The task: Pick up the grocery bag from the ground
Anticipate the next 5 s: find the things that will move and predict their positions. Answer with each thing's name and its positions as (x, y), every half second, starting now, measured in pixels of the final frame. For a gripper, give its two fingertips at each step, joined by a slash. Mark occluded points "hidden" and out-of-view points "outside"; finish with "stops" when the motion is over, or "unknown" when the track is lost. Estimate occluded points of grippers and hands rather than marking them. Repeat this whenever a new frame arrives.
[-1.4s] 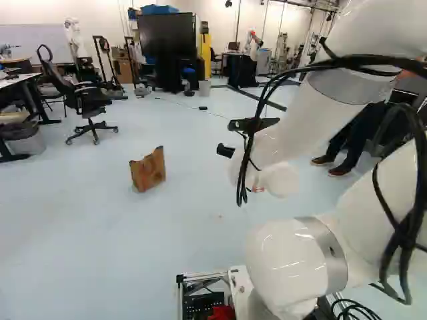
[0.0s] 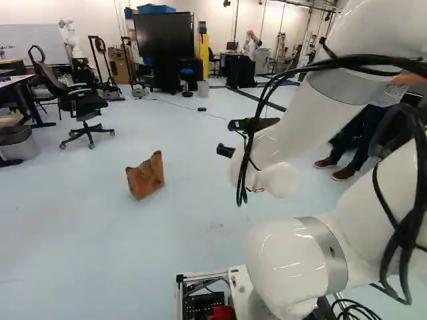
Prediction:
brown paper grocery bag: (145, 177) (149, 184) (152, 191) (158, 198) (174, 202) (189, 207) (205, 212) (213, 223) stops
robot's right gripper: (219, 146)/(248, 146) (219, 146)/(248, 146) (219, 146)/(248, 146) (219, 146)/(248, 146) (219, 146)/(248, 146) (219, 146)/(248, 146) (219, 146)/(248, 146) (219, 144)/(247, 144) (218, 139)/(245, 139) (217, 144)/(242, 144) (214, 151)/(237, 151)

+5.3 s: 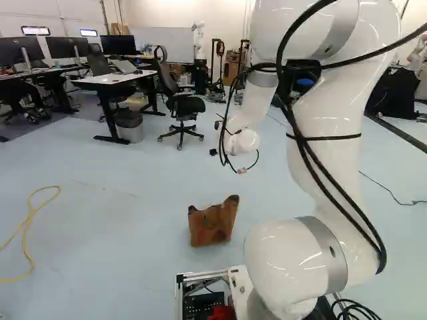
robot's right gripper: (211, 155)/(234, 154) (206, 163)/(228, 161) (206, 172)/(227, 168) (207, 180)/(224, 169) (209, 189)/(220, 172) (213, 199)/(217, 179) (217, 206)/(214, 186) (217, 210)/(213, 190) (216, 214)/(213, 194) (216, 217)/(212, 198) (215, 221)/(212, 202)

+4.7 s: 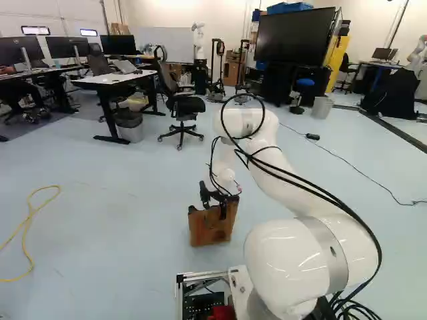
brown paper grocery bag: (213, 223) (213, 222) (213, 222) (213, 221) (213, 218) (212, 217) (212, 216) (213, 215) (214, 215) stops
robot's right gripper: (216, 219)/(212, 200) (215, 222)/(212, 202) (214, 217)/(213, 209) (213, 211)/(213, 210) (213, 209)/(213, 208) (212, 207)/(212, 206) (213, 206)/(213, 205) (214, 206)/(214, 205) (215, 205)/(215, 204) (216, 203)/(216, 202) (217, 202)/(217, 201)

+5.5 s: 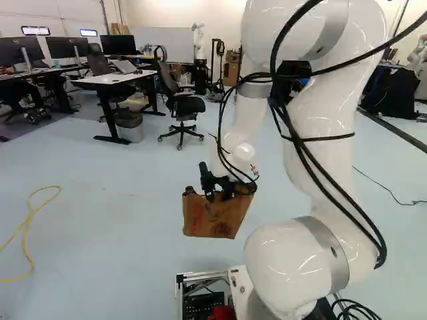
brown paper grocery bag: (217, 211) (218, 210) (218, 208) (219, 206) (219, 203) (218, 197) (218, 188) (218, 175) (218, 160) (218, 150) (219, 143)
robot's right gripper: (219, 201)/(218, 199) (220, 199)/(220, 198) (221, 197)/(221, 196) (222, 194)/(222, 193) (222, 193)/(222, 191) (222, 188)/(222, 187) (222, 181)/(222, 180) (223, 172)/(224, 171) (225, 162)/(226, 161) (228, 154)/(229, 154) (230, 149)/(231, 149)

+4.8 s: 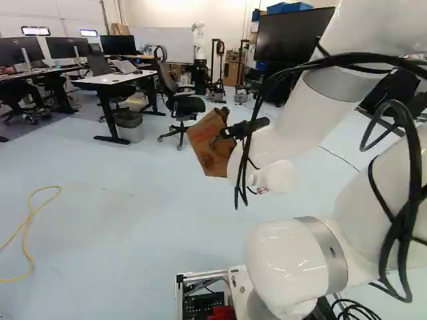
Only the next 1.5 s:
brown paper grocery bag: (219, 144) (220, 141) (220, 137) (221, 135)

